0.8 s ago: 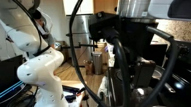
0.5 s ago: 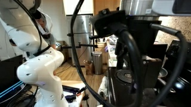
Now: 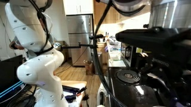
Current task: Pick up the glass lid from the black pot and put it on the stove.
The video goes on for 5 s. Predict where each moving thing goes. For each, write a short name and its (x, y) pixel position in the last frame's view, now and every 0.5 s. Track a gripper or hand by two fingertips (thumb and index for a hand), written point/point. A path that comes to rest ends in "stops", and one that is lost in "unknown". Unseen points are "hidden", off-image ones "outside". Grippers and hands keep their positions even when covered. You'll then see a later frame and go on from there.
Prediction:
glass lid: hidden hidden hidden hidden hidden hidden (171, 106) (178, 99) (183, 91) (176, 82) (158, 75)
black robot gripper: (178, 106)/(164, 102) outside outside outside outside outside (185, 103)/(180, 102) (190, 91)/(186, 90) (190, 83)/(187, 82) (181, 74)/(175, 74) (158, 68)/(152, 68)
human hand: (20, 45)/(23, 48) (21, 47)/(25, 51) (20, 47)/(25, 51) (20, 47)/(24, 51) (19, 45)/(23, 49) (19, 42)/(24, 45) (21, 38)/(25, 41) (23, 36)/(26, 39) outside outside outside

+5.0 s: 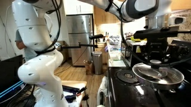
glass lid: (158, 75) (132, 77) (130, 79) (130, 73) (129, 73) (128, 73) stops
black robot gripper: (158, 68)/(152, 68) (134, 70)/(128, 70) (132, 73)/(127, 73) (132, 69)/(127, 68) (132, 68)/(127, 67) (130, 69)/(126, 68) (130, 69)/(126, 68) stops
human hand: outside outside outside outside (28, 44)/(30, 46) (29, 44)/(31, 46) (29, 44)/(31, 46) (30, 44)/(32, 46) (30, 44)/(32, 46) (29, 43)/(31, 45) (27, 40)/(29, 42)

